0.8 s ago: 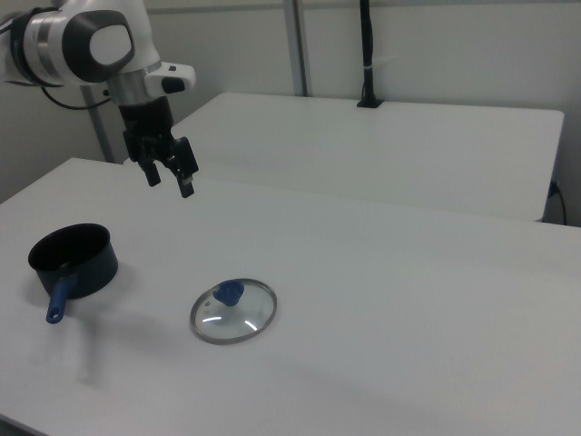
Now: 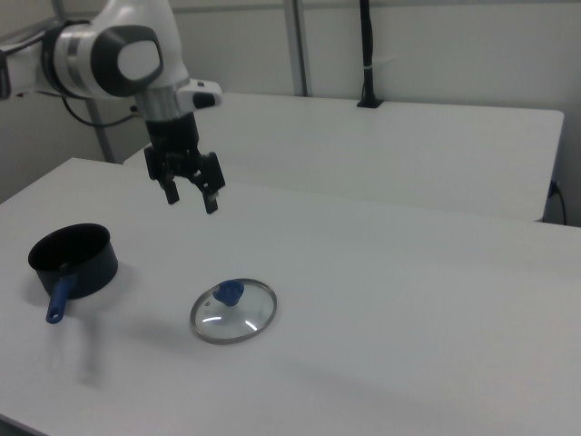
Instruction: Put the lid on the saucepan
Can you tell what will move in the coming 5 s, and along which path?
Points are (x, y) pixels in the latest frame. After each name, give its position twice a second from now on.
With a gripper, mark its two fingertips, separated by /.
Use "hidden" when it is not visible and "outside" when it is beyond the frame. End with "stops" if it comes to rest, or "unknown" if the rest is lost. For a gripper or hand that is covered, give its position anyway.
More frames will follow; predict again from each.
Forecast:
glass lid with blue knob: (233, 310) (233, 310) (233, 310) (214, 292) (183, 263) (152, 235) (95, 227) (65, 233) (64, 240) (66, 241) (68, 243)
gripper: (212, 210)/(177, 203) (236, 264)/(199, 258) (240, 294)/(202, 286) (251, 302)/(217, 295) (243, 297)/(219, 291) (186, 235)/(164, 231) (95, 216)/(73, 214) (63, 229)/(41, 227) (69, 233)/(47, 231) (75, 229)/(43, 225) (115, 208)/(84, 203)

